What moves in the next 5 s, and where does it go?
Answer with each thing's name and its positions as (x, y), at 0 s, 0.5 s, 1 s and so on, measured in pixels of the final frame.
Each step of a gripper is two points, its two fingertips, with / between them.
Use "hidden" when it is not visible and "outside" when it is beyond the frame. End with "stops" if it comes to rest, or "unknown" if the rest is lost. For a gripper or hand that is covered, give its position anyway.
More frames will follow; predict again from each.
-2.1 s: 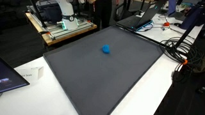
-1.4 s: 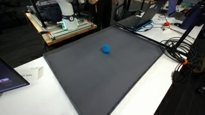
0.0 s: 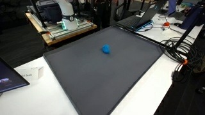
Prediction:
gripper: (97, 14)/(107, 11) (98, 28)/(108, 24) (100, 35)/(111, 31) (101, 36)/(111, 32) (103, 42)/(113, 39) (101, 48)/(111, 45) (101, 49)/(111, 45) (102, 50)/(111, 45) (103, 50)/(109, 47) (104, 50)/(107, 48) (105, 49)/(107, 48)

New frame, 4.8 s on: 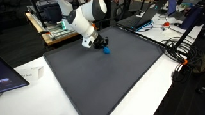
gripper: (105, 49)/(107, 48) (106, 49)/(107, 48) (105, 49)/(109, 47) (101, 49)/(110, 45) (97, 46)/(107, 43) (95, 38)/(106, 37) (102, 28)/(113, 28) (107, 23)/(118, 26) (116, 25)/(125, 29) (119, 35)/(127, 38) (115, 45)/(124, 44)

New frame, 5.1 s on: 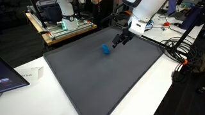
gripper: (114, 47)/(123, 45) (110, 51)/(119, 46) (106, 53)/(116, 46) (103, 55)/(112, 48) (101, 57)/(109, 48) (99, 55)/(105, 46) (97, 53)/(102, 44) (96, 52)/(100, 43) (96, 51)/(101, 41) (95, 49)/(101, 40) (93, 46)/(101, 38)

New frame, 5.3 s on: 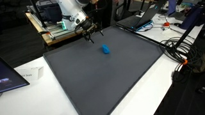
gripper: (94, 43)/(103, 36) (95, 38)/(105, 33) (95, 34)/(106, 31) (96, 34)/(107, 32) (96, 34)/(107, 32) (96, 35)/(106, 33) (95, 39)/(105, 37) (100, 42)/(108, 39) (102, 41)/(110, 38) (103, 41)/(111, 37) (104, 43)/(111, 39)

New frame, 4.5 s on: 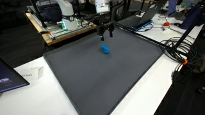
gripper: (103, 41)/(111, 37) (104, 43)/(111, 39) (103, 46)/(111, 42) (104, 48)/(110, 44) (104, 51)/(109, 46) (104, 52)/(107, 47) (104, 52)/(106, 49) (105, 51)/(106, 50) (105, 51)/(107, 48) (103, 48)/(108, 43) (99, 43)/(107, 40)

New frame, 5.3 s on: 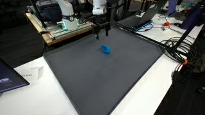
gripper: (98, 39)/(107, 36) (99, 31)/(109, 29) (101, 25)/(111, 25) (102, 25)/(113, 26) (104, 30)/(115, 32) (104, 36)/(115, 38) (105, 36)/(116, 38) (102, 39)/(113, 40) (100, 42)/(112, 41) (102, 42)/(112, 39) (104, 45)/(112, 40)

